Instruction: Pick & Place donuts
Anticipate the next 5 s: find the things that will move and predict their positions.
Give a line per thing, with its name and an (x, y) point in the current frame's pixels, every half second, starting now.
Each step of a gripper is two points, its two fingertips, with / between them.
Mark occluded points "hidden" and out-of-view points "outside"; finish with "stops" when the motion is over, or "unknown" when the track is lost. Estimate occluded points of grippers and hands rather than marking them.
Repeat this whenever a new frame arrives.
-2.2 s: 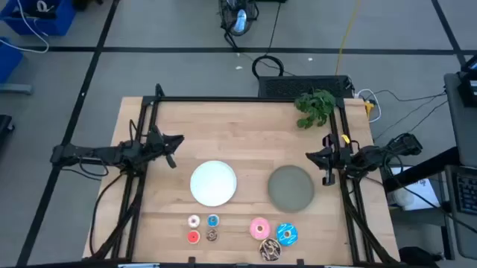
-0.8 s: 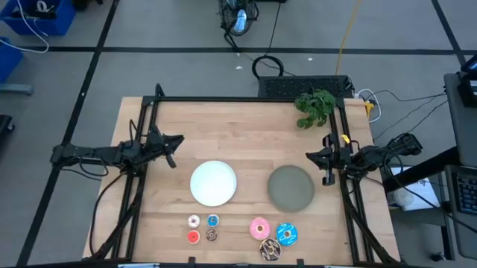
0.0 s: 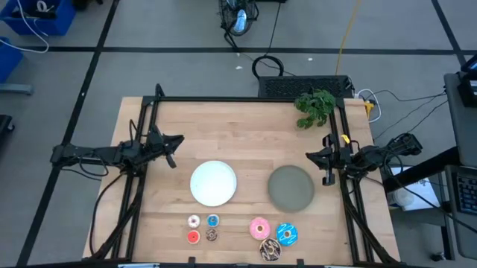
robot's left gripper: (184, 135)/(185, 137) (184, 135)/(185, 137) (184, 135)/(185, 137) (184, 135)/(185, 137) (184, 135)/(185, 137) (184, 135)/(185, 137) (184, 135)/(185, 137) (183, 134)/(184, 135) (182, 131)/(183, 133) (197, 145)/(198, 147) (200, 183)/(203, 195)

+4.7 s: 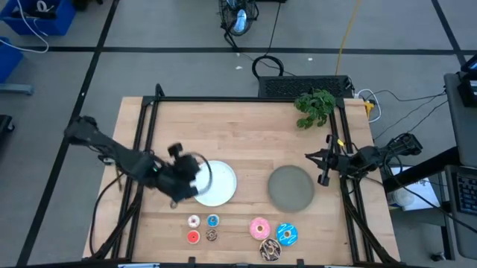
robot's left gripper: (202, 163)/(204, 168) (192, 192)/(195, 205) (188, 208)/(191, 221) (195, 219)/(194, 234) (202, 231)/(196, 244) (202, 234)/(194, 246) (199, 232)/(191, 244) (199, 232)/(190, 243) (201, 233)/(192, 244) (201, 235)/(193, 244) (202, 237)/(199, 241)

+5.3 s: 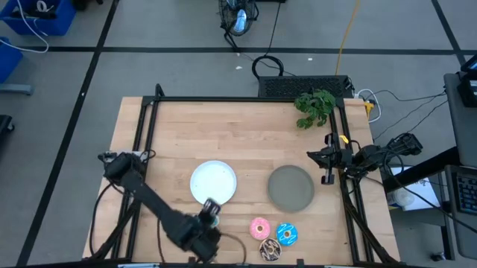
robot's left gripper: (212, 217)/(209, 222) (224, 173)/(222, 178) (222, 173)/(220, 178) (223, 169)/(219, 180) (223, 164)/(220, 180) (200, 185)/(199, 203) (194, 205)/(194, 215) (197, 207)/(197, 214) (193, 205)/(195, 221) (194, 210)/(196, 229) (193, 211)/(195, 229)

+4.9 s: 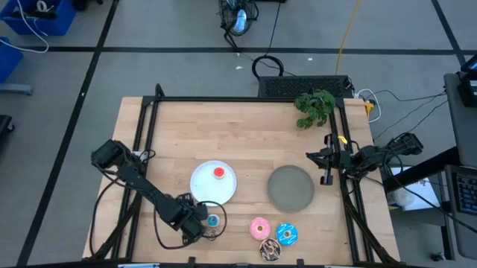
robot's left gripper: (193, 211)/(195, 230) (195, 211)/(197, 229) (195, 212)/(197, 227) (195, 218)/(196, 226) (203, 207)/(203, 212) (204, 187)/(204, 192) (205, 173)/(206, 178) (208, 176)/(210, 181) (208, 178)/(210, 182) (211, 179)/(212, 186) (210, 176)/(213, 190)

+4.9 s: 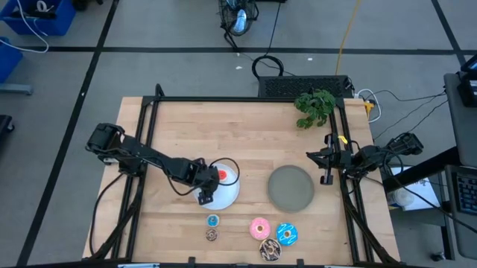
robot's left gripper: (211, 177)/(213, 190) (213, 170)/(215, 186) (220, 188)/(220, 197) (214, 205)/(214, 205) (214, 206)/(214, 206) (216, 205)/(216, 205) (216, 206)/(216, 207) (223, 225)/(222, 226) (219, 230)/(218, 233) (219, 231)/(212, 244) (220, 230)/(209, 243)

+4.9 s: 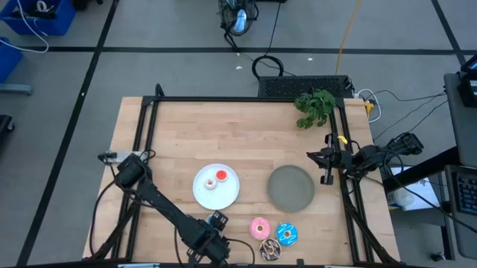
robot's left gripper: (219, 229)/(209, 243) (219, 230)/(210, 241) (218, 231)/(207, 244) (218, 231)/(208, 244) (218, 230)/(208, 242) (216, 234)/(211, 240) (215, 226)/(212, 231) (220, 201)/(218, 205) (228, 185)/(227, 189) (230, 187)/(229, 191) (230, 184)/(227, 194)

